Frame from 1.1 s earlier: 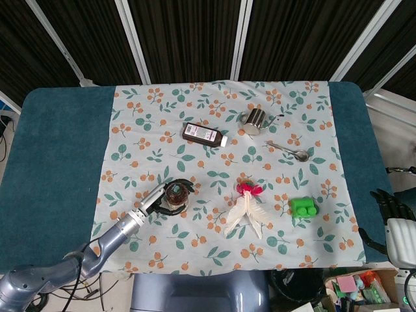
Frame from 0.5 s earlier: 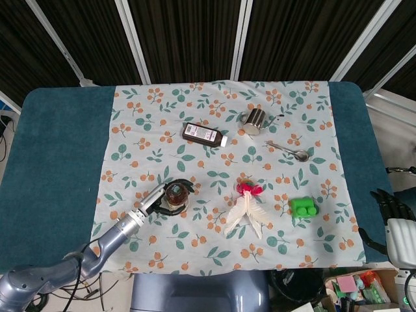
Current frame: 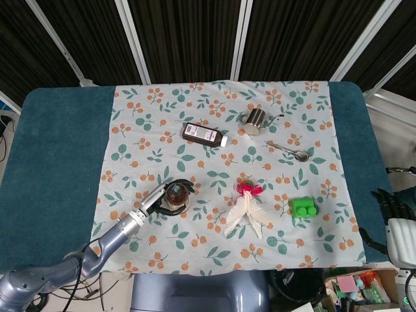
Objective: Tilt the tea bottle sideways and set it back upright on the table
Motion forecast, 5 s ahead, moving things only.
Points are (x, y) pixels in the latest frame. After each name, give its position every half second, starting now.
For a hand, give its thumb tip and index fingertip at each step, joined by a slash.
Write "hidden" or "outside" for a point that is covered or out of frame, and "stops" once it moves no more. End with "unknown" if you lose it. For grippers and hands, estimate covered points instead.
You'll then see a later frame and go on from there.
tea bottle with dark cap: (177, 197) (179, 196) (181, 189) (176, 183) (176, 193) (165, 193) (170, 197) (174, 198) (159, 194) (154, 192) (162, 197)
left robot hand: (186, 206)/(195, 192) (187, 207)/(196, 189) (178, 200)/(198, 172) (177, 196)/(198, 174) (181, 206)/(201, 188) (166, 204)/(191, 186) (166, 213)/(190, 182) (169, 214)/(194, 181) (166, 205)/(185, 185) (159, 202)/(178, 184) (170, 209)/(182, 189)

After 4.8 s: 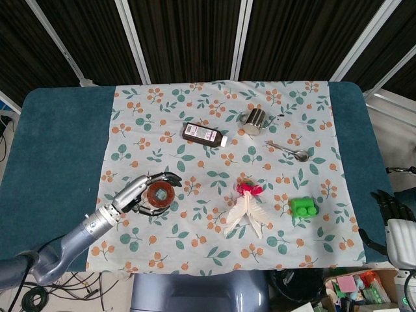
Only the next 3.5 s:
tea bottle with dark cap: (161, 194) (163, 200) (158, 205) (155, 208) (151, 210) stops
left robot hand: (169, 206)/(182, 186) (171, 213)/(183, 194) (166, 216)/(177, 199) (162, 217)/(173, 200) (159, 220)/(170, 195) (146, 228)/(153, 187) (114, 225)/(117, 182) (73, 214)/(66, 172)

